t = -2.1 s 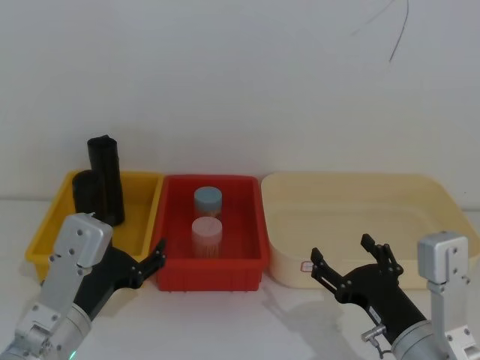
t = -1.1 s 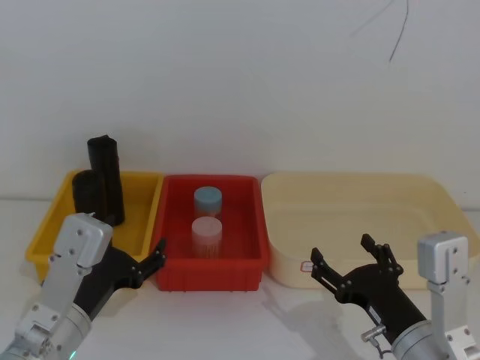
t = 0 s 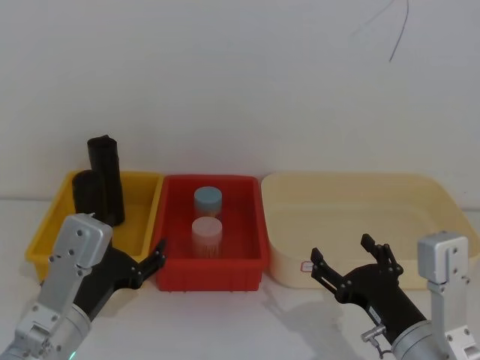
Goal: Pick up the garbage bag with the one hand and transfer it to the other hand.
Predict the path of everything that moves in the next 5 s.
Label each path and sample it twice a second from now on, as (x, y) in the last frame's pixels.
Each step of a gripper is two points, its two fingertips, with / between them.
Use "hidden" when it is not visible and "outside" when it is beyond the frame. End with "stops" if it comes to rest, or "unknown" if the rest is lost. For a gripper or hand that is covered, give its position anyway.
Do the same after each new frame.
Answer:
black garbage bag roll: (92, 214) (92, 214) (92, 214) (92, 214) (92, 214) (92, 214) (92, 214) (92, 213) (92, 213) (103, 204) (130, 182)
robot's left gripper: (114, 217)/(162, 241) (89, 225)/(139, 248) (48, 223)/(100, 242) (42, 216)/(94, 232) (55, 214)/(103, 227) (66, 202)/(113, 213) (76, 190)/(122, 201) (75, 183)/(122, 192) (79, 181)/(107, 185) (87, 175)/(106, 179) (120, 145)/(138, 150)

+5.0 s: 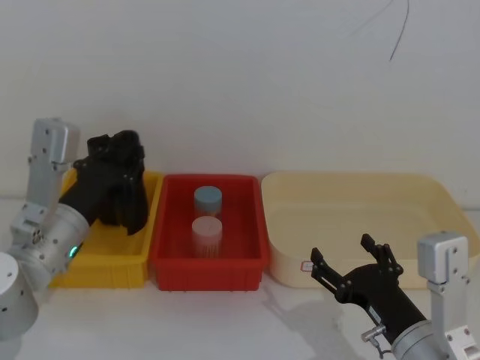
black garbage bag roll: (130, 182) (186, 175) (243, 168) (300, 175) (321, 180) (312, 174) (306, 170) (304, 168) stops
robot's left gripper: (120, 145)/(138, 150) (171, 120)/(188, 127) (237, 116)/(253, 125) (306, 129)/(321, 140) (330, 137)/(344, 148) (313, 127)/(327, 137) (306, 123)/(320, 133) stops
robot's right gripper: (316, 253)/(363, 238) (316, 253)/(363, 238) (315, 253)/(363, 238) (315, 253)/(363, 238) (315, 253)/(363, 238) (315, 253)/(363, 238) (314, 251)/(362, 235) (302, 242)/(350, 221) (298, 234)/(346, 213) (292, 222)/(339, 201) (284, 214)/(330, 193)

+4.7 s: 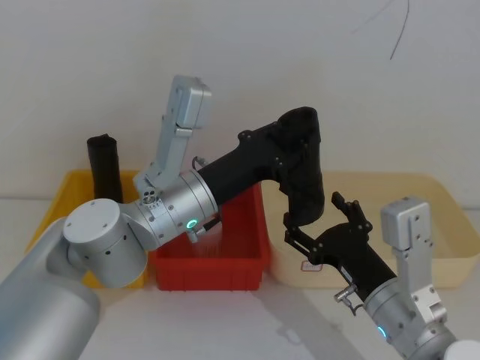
black garbage bag roll: (303, 167) (303, 167) (303, 167) (303, 167) (299, 167) (312, 162) (336, 158) (367, 180) (380, 206) (373, 215) (365, 225)
robot's left gripper: (303, 121)/(318, 131) (303, 121)/(318, 131) (303, 121)/(318, 131) (303, 121)/(318, 131) (303, 121)/(318, 131) (298, 116)/(326, 136) (292, 114)/(330, 140) (292, 114)/(330, 140) (292, 114)/(330, 140) (286, 112)/(325, 137) (245, 97)/(286, 122)
robot's right gripper: (288, 218)/(334, 197) (284, 211)/(330, 191) (281, 207)/(327, 188) (282, 199)/(318, 185) (283, 196)/(310, 185) (286, 192)/(313, 181) (313, 186)/(340, 179) (354, 186)/(380, 184) (373, 184)/(411, 184) (364, 177)/(409, 175) (331, 171)/(375, 163)

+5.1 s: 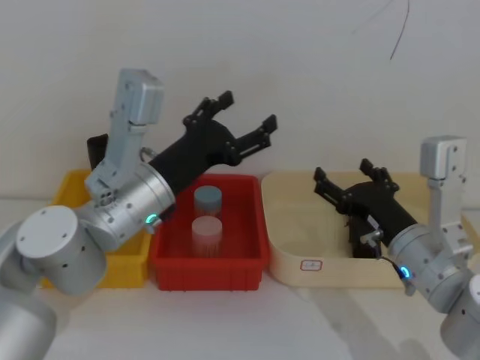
pink-lidded toothpick jar: (207, 239) (207, 239) (207, 239) (207, 239) (207, 239) (207, 239) (207, 239) (207, 238) (209, 225) (229, 190) (263, 169)
robot's left gripper: (236, 94)/(278, 119) (167, 83)/(215, 108) (125, 78)/(177, 104) (111, 76)/(165, 103) (107, 76)/(161, 102) stops
robot's right gripper: (321, 172)/(365, 163) (276, 184)/(317, 170) (241, 205)/(281, 187) (223, 227)/(261, 205) (205, 239)/(240, 214) (196, 241)/(230, 214) (191, 240)/(225, 214) (190, 236)/(217, 216) (192, 222)/(215, 206) (204, 176)/(229, 160) (256, 149)/(283, 134)

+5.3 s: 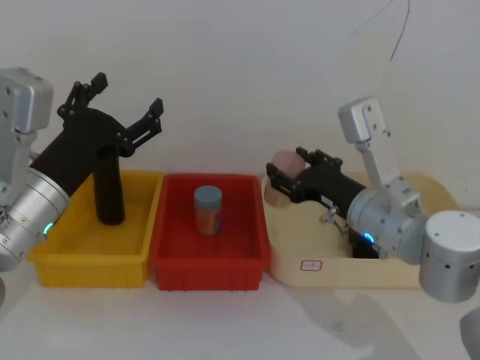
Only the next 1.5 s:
pink-lidded toothpick jar: (283, 179) (293, 216) (284, 223) (285, 223)
robot's right gripper: (271, 169)/(297, 154) (281, 205)/(306, 193) (287, 202)/(326, 189) (294, 185)/(335, 173)

